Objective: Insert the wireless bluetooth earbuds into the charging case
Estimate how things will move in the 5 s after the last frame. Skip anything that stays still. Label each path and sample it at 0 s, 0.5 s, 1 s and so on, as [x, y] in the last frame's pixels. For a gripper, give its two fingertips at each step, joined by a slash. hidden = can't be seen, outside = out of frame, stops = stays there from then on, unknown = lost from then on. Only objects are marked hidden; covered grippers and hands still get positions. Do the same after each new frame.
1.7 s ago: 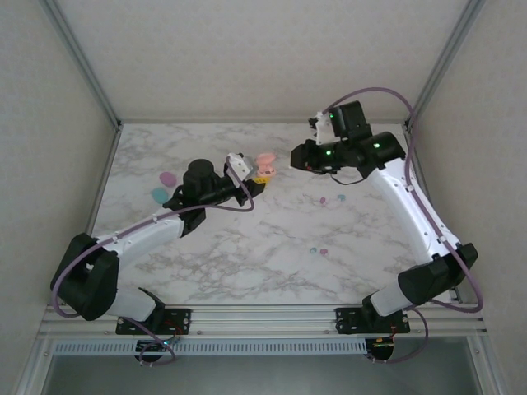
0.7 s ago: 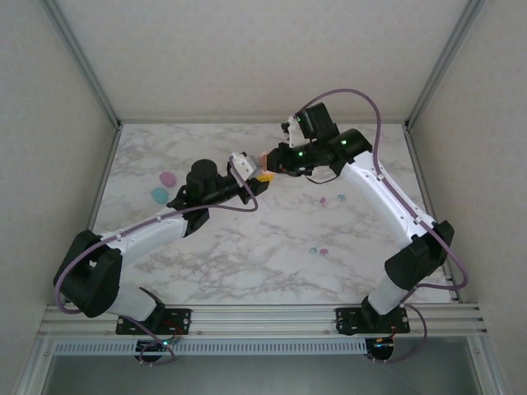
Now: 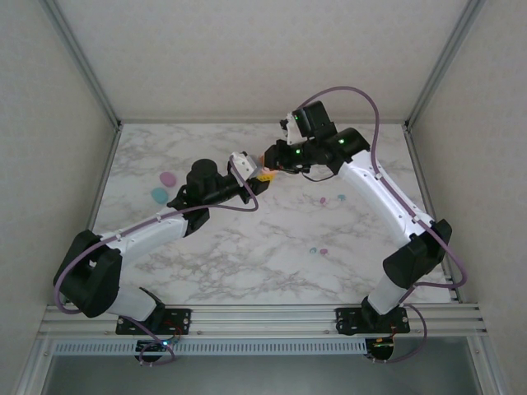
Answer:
peach charging case: [268, 163] [268, 163] [268, 162] [269, 160] [272, 157] [273, 153] [275, 148] [274, 147] [275, 149] [275, 173] [271, 190]
robot's left gripper: [267, 166]/[273, 174] [267, 166]/[273, 174] [267, 165]/[273, 173] [267, 162]/[273, 171] [272, 159]/[277, 169] [272, 153]/[278, 162] [276, 147]/[281, 156] [276, 145]/[281, 154] [270, 145]/[279, 159] [235, 150]/[250, 163] [210, 151]/[229, 159]
robot's right gripper: [264, 164]/[270, 165] [263, 164]/[269, 166] [261, 165]/[268, 166] [264, 162]/[271, 163] [283, 127]/[296, 131] [272, 145]/[284, 149] [274, 146]/[279, 154] [275, 146]/[277, 152] [277, 148]/[279, 154] [278, 160]/[281, 166] [267, 188]/[271, 192]

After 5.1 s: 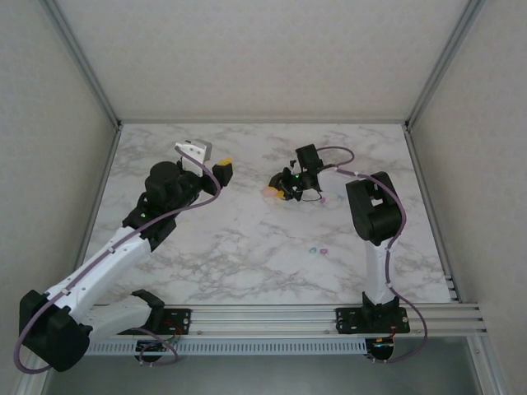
purple charging case: hidden hidden hidden [168, 179] [168, 179] [169, 179] [174, 181] [210, 173] [226, 171] [230, 171] [231, 171]
robot's left gripper: [209, 152]/[229, 159] [205, 150]/[224, 154] [177, 164]/[197, 158] [156, 180]/[171, 171] [161, 182]/[174, 172] [165, 183]/[175, 174] [169, 183]/[176, 176] [207, 175]/[213, 165] [225, 177]/[229, 166] [229, 177]/[233, 165] [230, 176]/[233, 165]
robot's right gripper: [268, 188]/[272, 193] [276, 190]/[288, 198] [286, 176]/[300, 183] [288, 175]/[303, 182] [289, 180]/[304, 187] [290, 181]/[305, 188] [290, 183]/[306, 191] [272, 184]/[284, 188] [251, 176]/[262, 175] [235, 172]/[244, 172] [231, 170]/[237, 170]

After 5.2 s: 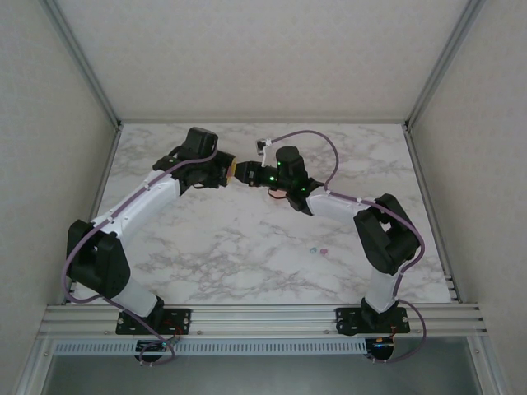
purple charging case: [231, 171] [243, 164] [255, 157] [261, 152] [261, 149] [261, 146] [261, 150] [261, 154] [261, 152] [262, 148] [263, 141]
robot's left gripper: [230, 175]/[233, 164] [217, 168]/[231, 145] [219, 147]/[240, 161] [240, 148]/[252, 167] [251, 141]/[259, 160] [257, 141]/[261, 155] [257, 145]/[260, 154] [258, 152]/[261, 161] [258, 149]/[262, 162] [255, 143]/[262, 159] [257, 134]/[263, 149]
robot's right gripper: [231, 170]/[235, 170] [241, 172]/[244, 174] [265, 151]/[266, 155] [267, 150]/[267, 155] [267, 147]/[267, 152] [266, 145]/[266, 150] [266, 146]/[269, 156] [267, 155]/[271, 163] [266, 156]/[268, 160] [269, 148]/[270, 152] [269, 145]/[270, 149]

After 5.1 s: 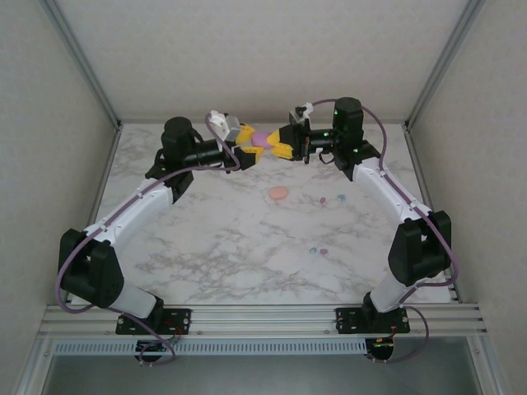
purple charging case: [263, 140] [263, 139] [263, 138] [267, 147] [275, 161] [280, 163] [280, 161] [275, 160] [264, 156] stops
robot's left gripper: [258, 135]/[264, 150] [261, 136]/[266, 150] [262, 137]/[267, 149] [265, 145]/[269, 155] [273, 161]/[275, 170] [277, 164]/[280, 173] [278, 167]/[280, 176] [272, 165]/[276, 174] [260, 162]/[265, 170] stops
robot's right gripper: [269, 144]/[270, 149] [269, 143]/[269, 147] [269, 143]/[269, 148] [270, 141]/[273, 152] [283, 179]/[295, 168] [284, 173]/[296, 161] [285, 157]/[301, 149] [297, 145]/[322, 142] [330, 187]/[344, 195] [320, 199]/[329, 202] [319, 197]/[327, 199]

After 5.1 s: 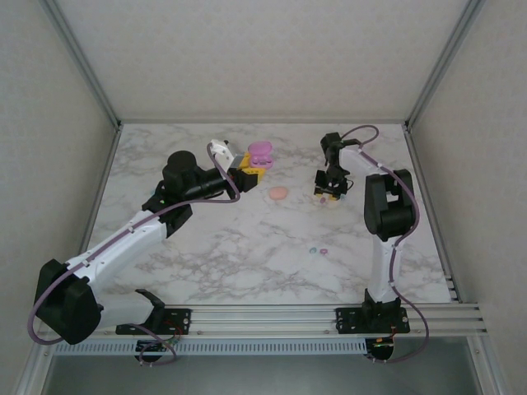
purple earbud: [323, 200] [323, 200] [323, 200] [323, 200] [324, 200] [324, 200] [322, 197] [304, 178] [289, 162] [282, 157] [279, 157]
robot's left gripper: [257, 161]/[263, 169] [257, 161]/[263, 169] [257, 161]/[263, 169] [257, 162]/[263, 170] [257, 163]/[263, 171] [257, 163]/[263, 171] [257, 164]/[263, 172] [253, 161]/[259, 169] [246, 157]/[252, 164] [247, 155]/[253, 163] [251, 155]/[256, 164]
robot's right gripper: [319, 196]/[327, 198] [318, 198]/[325, 199] [319, 200]/[325, 201] [318, 200]/[325, 201] [319, 200]/[325, 201] [319, 199]/[325, 201] [320, 199]/[323, 199] [299, 172]/[300, 174] [287, 158]/[288, 160] [282, 154]/[282, 156] [278, 153]/[278, 155]

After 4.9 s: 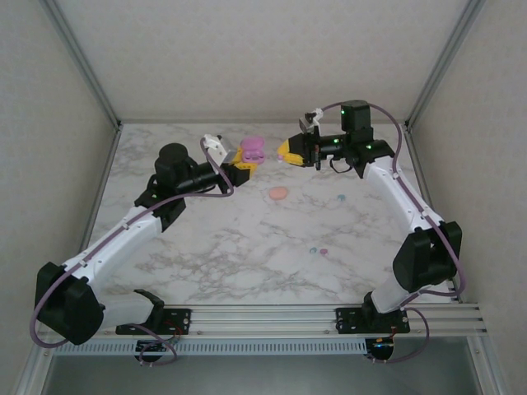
purple charging case: [253, 150] [259, 151] [262, 152] [263, 152] [264, 153] [265, 154] [265, 153] [263, 150] [259, 156] [255, 168] [251, 181]
purple earbud: [280, 157] [275, 156] [272, 155] [270, 156] [270, 157] [271, 157] [271, 158] [268, 155] [264, 161] [261, 174] [257, 187]
robot's left gripper: [249, 156]/[255, 164] [256, 156]/[261, 165] [259, 157]/[263, 166] [259, 157]/[264, 166] [260, 158]/[265, 167] [262, 159]/[266, 167] [262, 158]/[267, 167] [261, 156]/[266, 165] [254, 159]/[260, 168] [246, 181]/[251, 190] [247, 187]/[252, 196]
robot's right gripper: [279, 154]/[279, 156] [274, 152]/[275, 154] [272, 150]/[273, 151] [270, 151]/[271, 153] [270, 151]/[272, 154] [270, 152]/[273, 155] [272, 150]/[276, 154] [276, 150]/[281, 154] [325, 186]/[335, 191] [322, 245]/[332, 250] [313, 240]/[322, 242]

